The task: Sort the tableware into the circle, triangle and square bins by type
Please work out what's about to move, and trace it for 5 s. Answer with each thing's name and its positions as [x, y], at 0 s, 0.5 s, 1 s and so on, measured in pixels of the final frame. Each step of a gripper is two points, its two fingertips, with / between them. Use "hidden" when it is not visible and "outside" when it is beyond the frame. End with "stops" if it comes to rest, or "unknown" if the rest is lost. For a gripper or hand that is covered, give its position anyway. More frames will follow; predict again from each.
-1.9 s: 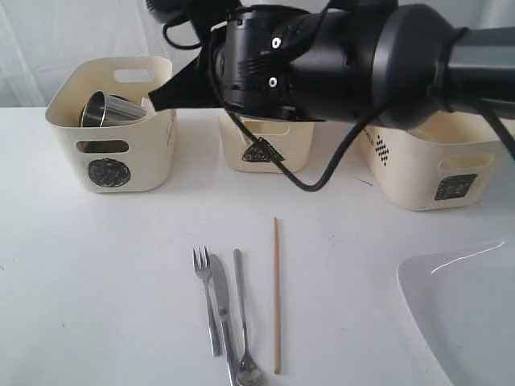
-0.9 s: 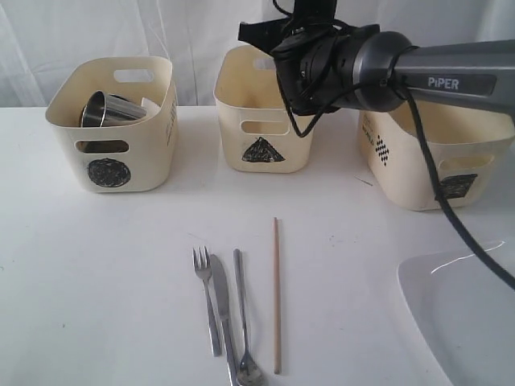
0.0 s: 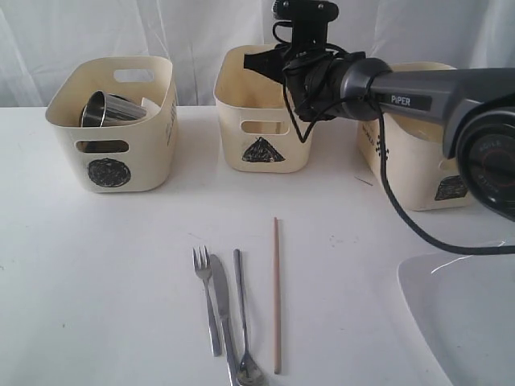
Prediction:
wooden chopstick: [277, 295] [277, 295] [277, 295] [277, 295] [277, 295] [277, 295] [278, 297] [273, 264] [268, 165] [266, 39] [282, 41]
robot's right gripper: [287, 55]/[309, 58] [289, 19]/[310, 20] [302, 161]/[302, 161] [253, 273]/[284, 263] [243, 274]/[274, 265] [263, 271]/[293, 262] [263, 273]/[279, 271] [272, 272]/[276, 271] [220, 61]/[225, 60] outside [294, 4]/[298, 5]

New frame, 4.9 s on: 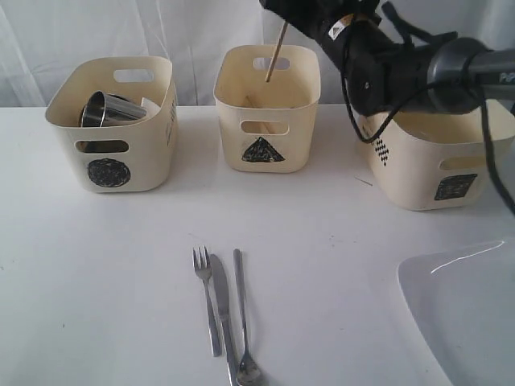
wooden chopstick: [282, 34] [281, 68] [281, 113] stops
metal spoon: [245, 322] [245, 322] [245, 322] [245, 322] [245, 322] [245, 322] [245, 322] [243, 318] [259, 213] [275, 108] [280, 47]
metal fork: [208, 300] [208, 300] [208, 300] [208, 300] [208, 300] [208, 300] [208, 300] [190, 305] stops
metal table knife: [224, 323] [224, 323] [224, 323] [224, 323] [224, 323] [224, 323] [224, 323] [214, 326] stops
robot's right gripper: outside [281, 23]/[294, 24] [275, 22]/[298, 23] [284, 105]/[285, 105] [240, 256]/[241, 256] [216, 329]/[248, 314] [232, 334]/[262, 319] [241, 322]/[245, 320] [243, 210]/[248, 208] outside [280, 36]/[284, 36]

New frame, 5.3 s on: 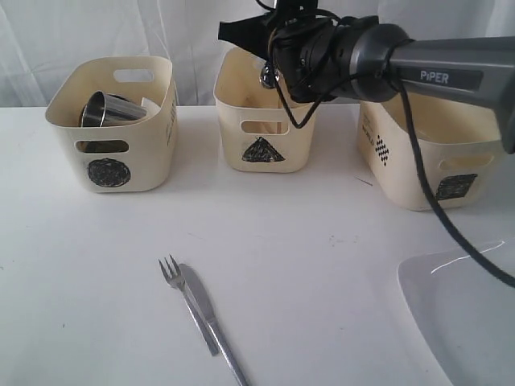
wooden chopstick: [281, 113] [273, 114] [269, 115] [269, 115] hidden [269, 115] [269, 115] [269, 115] [269, 115] [269, 115] hidden
metal fork: [190, 305] [190, 305] [190, 305] [190, 305] [190, 305] [190, 305] [190, 305] [189, 302] [182, 290] [176, 278] [165, 212]
metal table knife: [214, 326] [214, 326] [214, 326] [214, 326] [214, 326] [214, 326] [214, 326] [215, 326] [221, 325] [227, 324] [229, 324]
robot's right gripper: [274, 28]/[278, 28] [281, 49]/[296, 50] [256, 17]/[279, 20] [299, 81]/[299, 80] [334, 155]/[334, 154] [203, 250]/[203, 250] [181, 315]/[209, 293] [175, 325]/[202, 304] [188, 312]/[193, 308] [178, 287]/[182, 284] [168, 214]/[173, 211]

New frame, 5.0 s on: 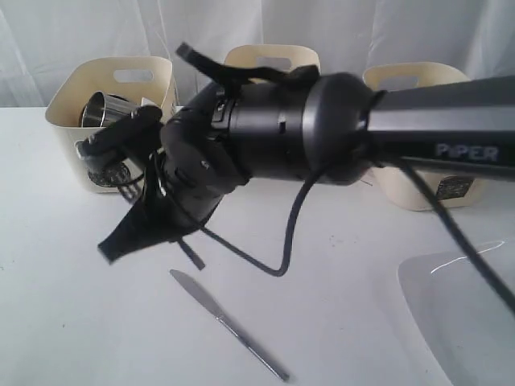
wooden chopstick: hidden [269, 115] [269, 115] [270, 116] [272, 120] [274, 123] [275, 125] hidden [275, 125] stops
metal fork: [159, 221] [244, 85] [268, 38] [264, 51] [265, 83] [265, 115] [266, 130] hidden hidden [266, 130] [266, 130]
robot's right gripper: [165, 226]/[169, 222] [246, 90]/[251, 88] [278, 39]/[283, 39] [265, 60]/[269, 61] [256, 64]/[266, 62] [277, 62]/[304, 59] [241, 225]/[241, 224] [219, 327]/[243, 302] [213, 339]/[243, 308] [222, 349]/[250, 317] [229, 351]/[254, 319]

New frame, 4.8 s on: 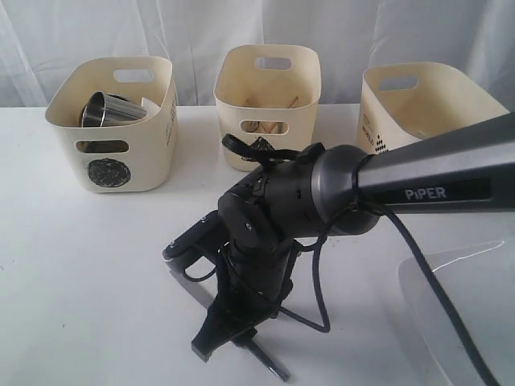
metal table knife: [229, 324] [229, 324] [227, 322] [220, 312] [204, 245] [213, 170] [241, 113] [268, 56] hidden hidden hidden
robot's right gripper: [232, 343]/[258, 312] [227, 358]/[252, 325] [239, 344]/[245, 336] [231, 339]/[238, 331] [214, 295]/[221, 288] [232, 73]/[242, 72] [244, 29]/[252, 28] [261, 57]/[281, 54] [260, 59]/[273, 56] [384, 115]/[384, 115] outside

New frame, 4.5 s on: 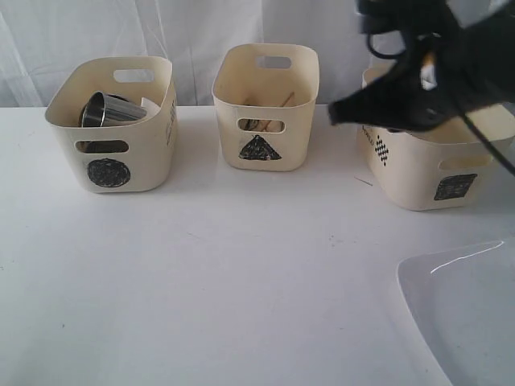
white square plate: [489, 317] [489, 317] [489, 317] [489, 317] [489, 317] [489, 317] [489, 317] [480, 312] [475, 307] [462, 281] [445, 278]
robot's right gripper: [384, 115]/[384, 115] outside [475, 276]/[475, 276] [466, 277]/outside outside outside outside outside outside outside outside

